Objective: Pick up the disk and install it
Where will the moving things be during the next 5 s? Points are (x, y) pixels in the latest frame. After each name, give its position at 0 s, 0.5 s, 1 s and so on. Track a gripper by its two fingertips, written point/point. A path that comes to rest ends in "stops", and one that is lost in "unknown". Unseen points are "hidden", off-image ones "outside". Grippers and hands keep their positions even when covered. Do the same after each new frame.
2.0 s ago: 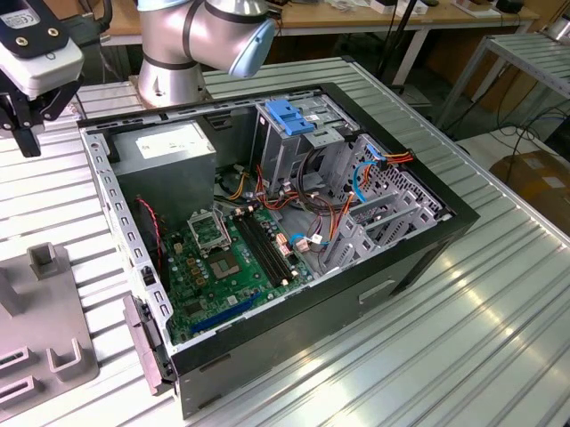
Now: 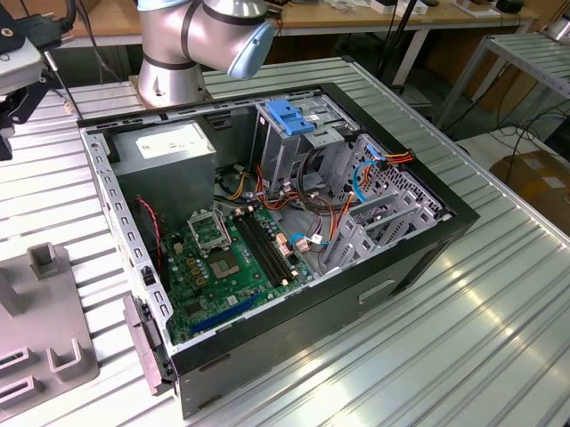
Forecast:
gripper: (10, 161)/(9, 161) (2, 162)/(2, 162) outside outside outside outside outside outside outside outside outside

